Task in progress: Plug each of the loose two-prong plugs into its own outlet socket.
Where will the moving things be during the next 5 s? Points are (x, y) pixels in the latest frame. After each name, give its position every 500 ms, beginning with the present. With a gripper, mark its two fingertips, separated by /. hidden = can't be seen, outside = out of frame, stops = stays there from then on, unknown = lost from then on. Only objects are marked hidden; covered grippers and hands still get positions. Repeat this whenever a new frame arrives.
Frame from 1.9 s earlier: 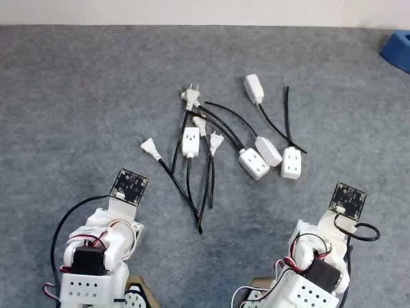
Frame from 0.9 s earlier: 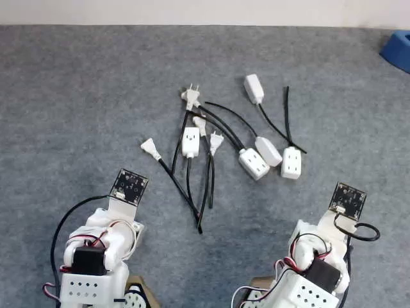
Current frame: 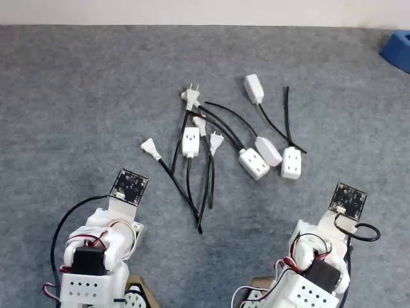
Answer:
left gripper: (126, 232)/(122, 231) (117, 227)/(113, 226) (92, 210)/(88, 209) (73, 193)/(69, 193) (94, 174)/(90, 173) (127, 152)/(122, 150) (158, 154)/(153, 150) (185, 161)/(181, 157) (211, 167)/(208, 159) (213, 163)/(210, 154) (180, 148)/(176, 142)
right gripper: (315, 239)/(319, 241) (313, 231)/(318, 231) (309, 211)/(315, 212) (302, 183)/(308, 183) (291, 158)/(297, 158) (286, 160)/(293, 158) (296, 173)/(303, 172) (312, 185)/(319, 185) (316, 202)/(323, 203) (307, 211)/(314, 212) (290, 203)/(298, 203)

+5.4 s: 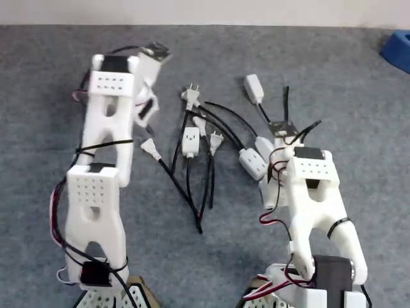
white outlet socket with black cord: (241, 151) (241, 151) (241, 151) (241, 151) (242, 151) (243, 151) (244, 156) (242, 162) (225, 161) (203, 177) (191, 194)
white single-outlet socket with black cord: (190, 156) (190, 156) (190, 156) (190, 156) (190, 156) (190, 156) (190, 156) (189, 156) (174, 159) (162, 163) (159, 165)
white two-prong plug with black cord: (209, 168) (209, 168) (209, 168) (209, 168) (209, 168) (209, 168) (209, 168) (209, 168) (201, 168) (194, 168) (192, 167)
white two-prong plug with black cord: (208, 151) (208, 151) (208, 151) (208, 151) (208, 151) (208, 151) (208, 151) (208, 151) (199, 153) (191, 155) (188, 155)
white two-prong plug with black cord: (184, 122) (184, 122) (184, 122) (184, 122) hidden (186, 122) (186, 122) (186, 122) (177, 120) (168, 119) hidden
white two-prong plug with black cord: (170, 176) (170, 176) (170, 176) (170, 176) (170, 176) (170, 176) (170, 176) (170, 176) (169, 176) (164, 178) (160, 180)
left gripper: (154, 136)/(149, 132) (123, 145)/(119, 141) (98, 156)/(93, 152) (131, 155)/(127, 150) (228, 168)/(226, 151) (252, 187)/(253, 156) (255, 191)/(258, 160) (252, 190)/(256, 165) (228, 183)/(234, 160) (199, 200)/(206, 170) (190, 202)/(195, 169)
right gripper: (277, 196)/(285, 195) (283, 182)/(292, 181) (300, 169)/(309, 169) (345, 172)/(353, 176) (362, 200)/(369, 205) (342, 201)/(350, 205) (331, 201)/(340, 205) (327, 204)/(337, 207) (321, 206)/(330, 209) (309, 209)/(319, 210) (298, 211)/(308, 212)

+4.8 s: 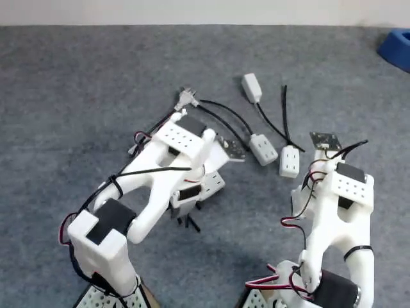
white outlet socket with black cord: (191, 194) (191, 194) (191, 195) (195, 203) (204, 218) stops
left gripper: (182, 218)/(191, 182) (201, 190)/(201, 160) (213, 207)/(210, 177) (214, 213)/(214, 188) (225, 222)/(226, 198) (223, 212)/(224, 184) (124, 131)/(118, 121) (146, 150)/(141, 136) (177, 146)/(173, 135) (71, 145)/(68, 133) (66, 146)/(63, 135)
right gripper: (301, 210)/(311, 212) (294, 213)/(305, 214) (291, 217)/(302, 218) (296, 218)/(306, 218) (296, 218)/(306, 219) (295, 219)/(305, 219) (284, 216)/(294, 216) (270, 200)/(282, 199) (243, 171)/(258, 167) (201, 141)/(218, 135) (186, 147)/(205, 140)

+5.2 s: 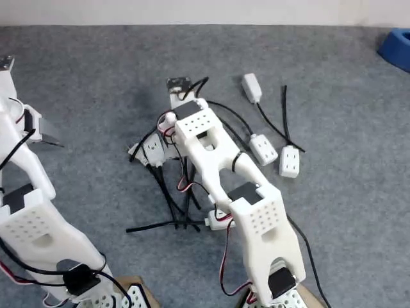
white two-prong plug with black cord: (192, 167) (193, 167) (194, 167) (195, 168) (196, 168) (198, 171) (198, 172) (191, 162) (183, 151) (202, 183) (212, 193)
white two-prong plug with black cord: (188, 155) (188, 155) (188, 155) (186, 154) (185, 154) (184, 153) (183, 153) (181, 154) stops
left gripper: (64, 147)/(61, 136) (68, 151)/(65, 140) (68, 151)/(65, 140) (61, 155)/(58, 144) (53, 158)/(51, 147) (52, 160)/(50, 150) (56, 161)/(53, 150) (71, 155)/(68, 145) (86, 150)/(83, 139) (116, 145)/(114, 135) (151, 157)/(151, 147)
right gripper: (181, 149)/(201, 141) (190, 139)/(209, 133) (189, 144)/(208, 139) (190, 143)/(209, 138) (191, 143)/(210, 138) (192, 147)/(208, 142) (192, 148)/(203, 144) (183, 136)/(195, 132) (175, 124)/(186, 119) (189, 149)/(199, 143) (196, 160)/(206, 153)

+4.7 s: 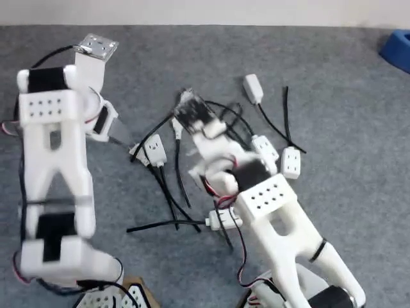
white two-prong plug with black cord: (211, 193) (213, 194) (204, 211) (198, 224) (203, 223) (206, 217) (207, 206) hidden (236, 167) (224, 156) (230, 167)
left gripper: (130, 147)/(129, 137) (165, 164)/(167, 155) (169, 165)/(169, 158) (173, 167)/(171, 163) (176, 173)/(174, 170) (177, 177)/(175, 175) (180, 184)/(178, 181) (168, 176)/(167, 174) (160, 169)/(158, 167) stops
right gripper: (196, 160)/(206, 154) (196, 159)/(206, 153) (183, 177)/(193, 169) (173, 190)/(182, 182) (175, 189)/(184, 181) (177, 189)/(186, 181) (182, 188)/(190, 180) (201, 173)/(211, 167) (220, 158)/(230, 154) (212, 142)/(223, 138) (219, 154)/(230, 150)

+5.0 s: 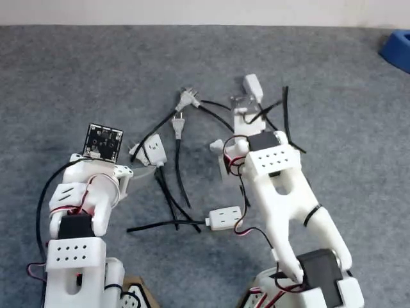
white two-prong plug with black cord: (230, 167) (231, 176) (228, 178) (227, 178) (227, 178) (228, 177) (227, 172) (219, 166) (215, 187) (206, 206) (202, 214)
left gripper: (157, 169)/(156, 166) (157, 175)/(156, 173) (152, 174)/(151, 172) (149, 173)/(148, 171) (149, 173)/(147, 171) (147, 173)/(146, 171) (140, 169)/(139, 167) (141, 163)/(140, 160) (157, 170)/(157, 164) (175, 171)/(175, 163) (185, 172)/(185, 166)
right gripper: (219, 154)/(230, 150) (216, 155)/(231, 149) (209, 156)/(229, 146) (208, 157)/(228, 145) (210, 159)/(228, 146) (212, 158)/(227, 148) (213, 151)/(225, 144) (207, 139)/(218, 134) (198, 158)/(209, 152) (188, 181)/(198, 174) (184, 192)/(193, 184)

